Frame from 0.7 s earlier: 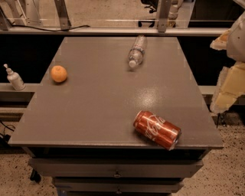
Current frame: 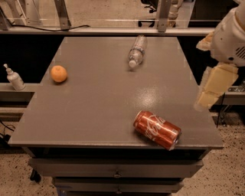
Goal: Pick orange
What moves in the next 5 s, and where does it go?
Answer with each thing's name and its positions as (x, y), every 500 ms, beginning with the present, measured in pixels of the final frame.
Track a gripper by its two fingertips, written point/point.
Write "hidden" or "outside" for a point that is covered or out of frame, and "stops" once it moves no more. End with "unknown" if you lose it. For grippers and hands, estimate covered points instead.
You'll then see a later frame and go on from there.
robot gripper with yellow fingers: (198, 108)/(198, 47) (166, 101)/(173, 44) (135, 94)/(147, 41) (114, 89)/(130, 39) (108, 89)/(126, 41) (91, 87)/(110, 43) (76, 86)/(94, 44) (64, 85)/(82, 46) (52, 85)/(73, 51) (48, 82)/(67, 56) (47, 77)/(58, 62)

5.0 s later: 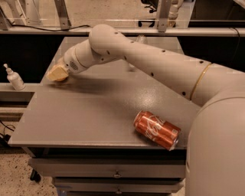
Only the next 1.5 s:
orange: (59, 74) (59, 73) (58, 69) (60, 65)
robot gripper with yellow fingers: (47, 77)/(58, 62) (47, 76)/(54, 65) (46, 72)/(53, 62) (47, 67)/(54, 56)

